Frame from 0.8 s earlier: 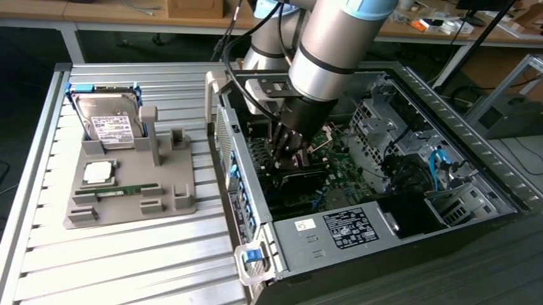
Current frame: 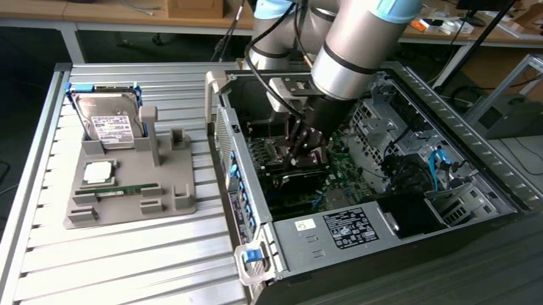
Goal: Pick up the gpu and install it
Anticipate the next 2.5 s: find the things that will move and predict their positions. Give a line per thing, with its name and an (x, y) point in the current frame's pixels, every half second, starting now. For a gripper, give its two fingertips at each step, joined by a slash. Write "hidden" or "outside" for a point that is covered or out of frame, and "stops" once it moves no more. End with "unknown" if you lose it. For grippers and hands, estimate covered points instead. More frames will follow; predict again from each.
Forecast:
gripper: (287, 167)/(287, 167) (297, 164)/(297, 165) (308, 162)/(308, 162) (316, 160)/(316, 161) (320, 160)/(320, 160) (325, 159)/(325, 159)

